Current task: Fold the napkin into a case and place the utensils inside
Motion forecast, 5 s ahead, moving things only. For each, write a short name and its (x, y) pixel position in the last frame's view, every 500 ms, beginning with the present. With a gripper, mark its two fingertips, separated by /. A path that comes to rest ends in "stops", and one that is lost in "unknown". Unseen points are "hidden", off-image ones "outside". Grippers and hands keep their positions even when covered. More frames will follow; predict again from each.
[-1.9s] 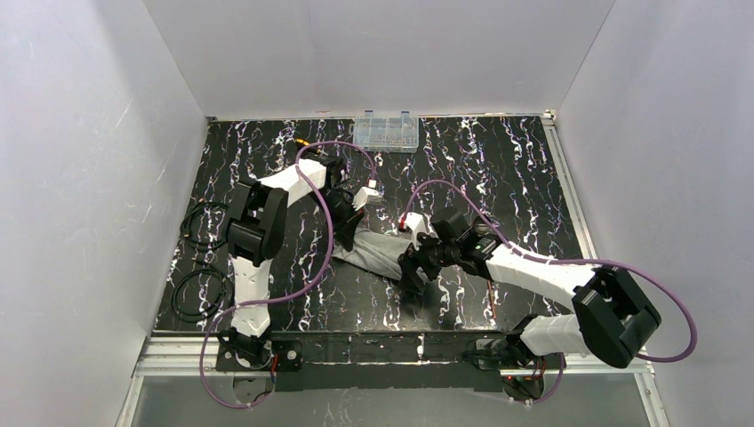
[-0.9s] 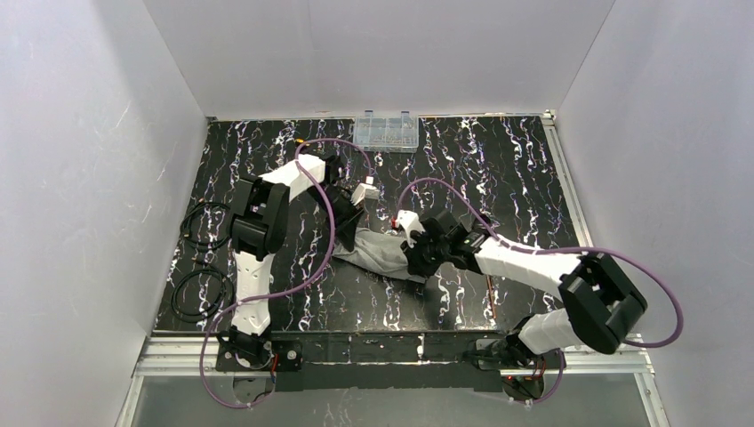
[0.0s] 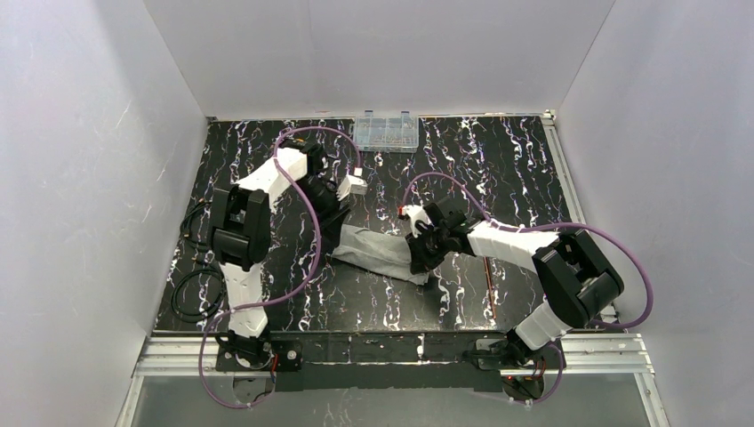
left gripper: (330, 250)/(335, 250) (330, 245)/(336, 245) (331, 241)/(337, 241) (333, 243)/(339, 243) (336, 245)/(340, 245) (343, 239)/(348, 239) (346, 232)/(350, 233) stops
right gripper: (412, 272)/(419, 274) (412, 273)/(419, 274) (411, 274)/(418, 274) (411, 274)/(418, 274) (411, 275)/(418, 274) (410, 275)/(418, 274) (405, 275)/(418, 273) (388, 261)/(406, 259) (368, 243)/(387, 246) (357, 240)/(375, 244) (359, 241)/(378, 246)

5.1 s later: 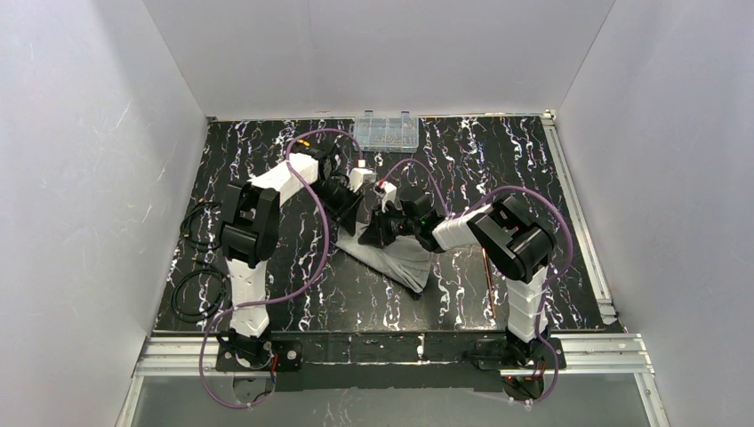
right gripper: (359, 242)/(379, 247) (360, 246)/(379, 252) (364, 250)/(383, 256) (366, 257)/(386, 264) stops

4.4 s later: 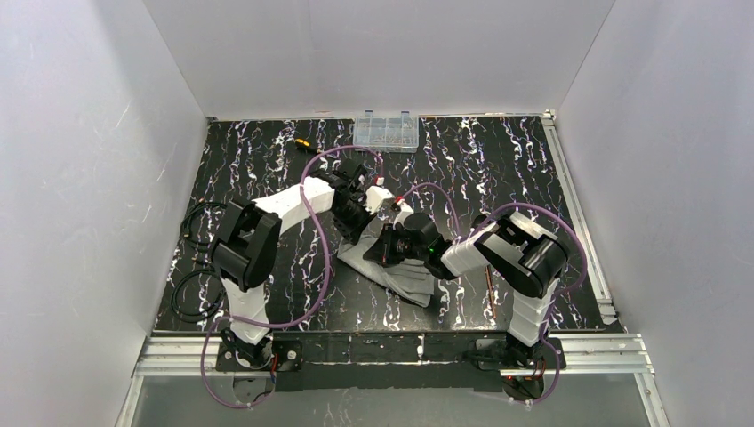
right gripper: (364, 256)/(384, 264) (364, 256)/(383, 263) (365, 257)/(385, 261) (367, 254)/(388, 256) (364, 247)/(387, 247) (362, 249)/(385, 245) stops

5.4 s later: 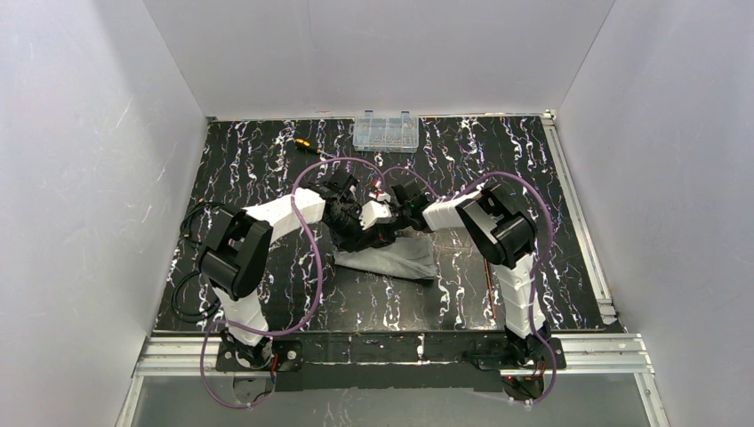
right gripper: (363, 248)/(382, 247) (385, 232)/(402, 238) (399, 257)/(414, 266) (413, 278)/(426, 287) (418, 262)/(426, 263) (418, 253)/(424, 252) stops

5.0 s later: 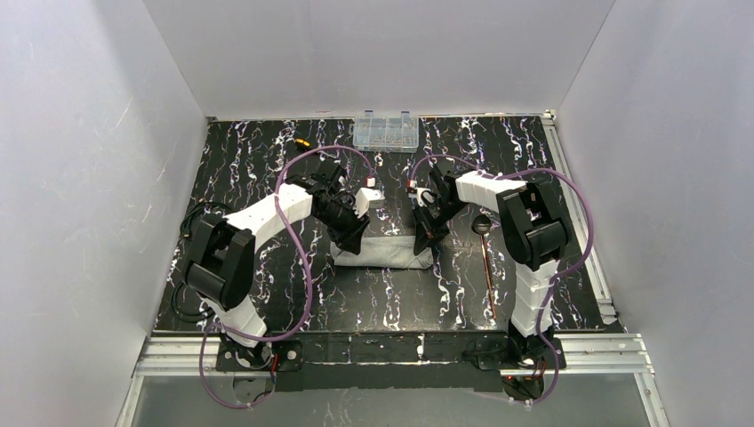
left gripper: (349, 251)/(358, 254) (358, 257)/(365, 261) (358, 255)/(363, 256) (358, 255)/(363, 256) (358, 254)/(363, 255) (336, 259)/(355, 252) (312, 263)/(347, 249) (325, 257)/(354, 252) (332, 260)/(355, 255) (339, 262)/(357, 258) (334, 253)/(358, 254)
right gripper: (415, 254)/(421, 251) (414, 254)/(419, 251) (404, 246)/(423, 240) (419, 238)/(437, 239) (403, 253)/(419, 254) stops

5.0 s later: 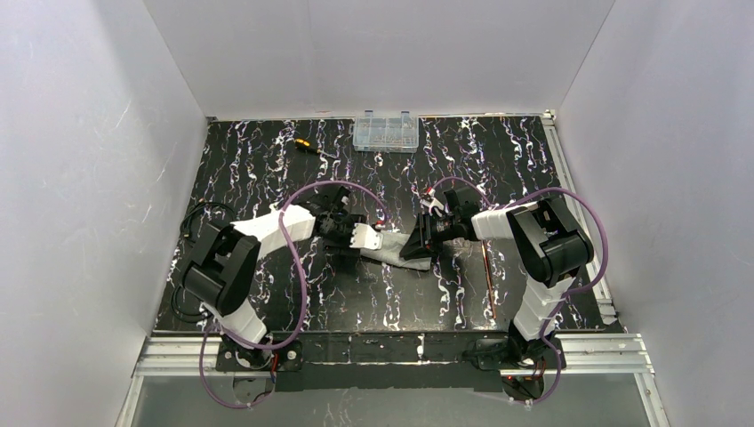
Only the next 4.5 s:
grey cloth napkin: (385, 249) (385, 248) (387, 255) (382, 249) (365, 220) (358, 216) (362, 219) (359, 221) (356, 225) (354, 230)
left gripper: (333, 252)/(358, 254) (330, 243)/(346, 245) (342, 261)/(351, 262) (347, 263)/(351, 262) (338, 238)/(343, 234) (335, 236)/(339, 232) (333, 240)/(338, 237) (332, 243)/(337, 239) stops
right gripper: (399, 257)/(415, 257) (401, 256)/(415, 257) (416, 234)/(431, 238) (420, 223)/(434, 227) (403, 231)/(417, 231) (375, 214)/(388, 217) (397, 200)/(413, 208) (396, 202)/(412, 210) (380, 213)/(394, 217) (376, 219)/(388, 221)

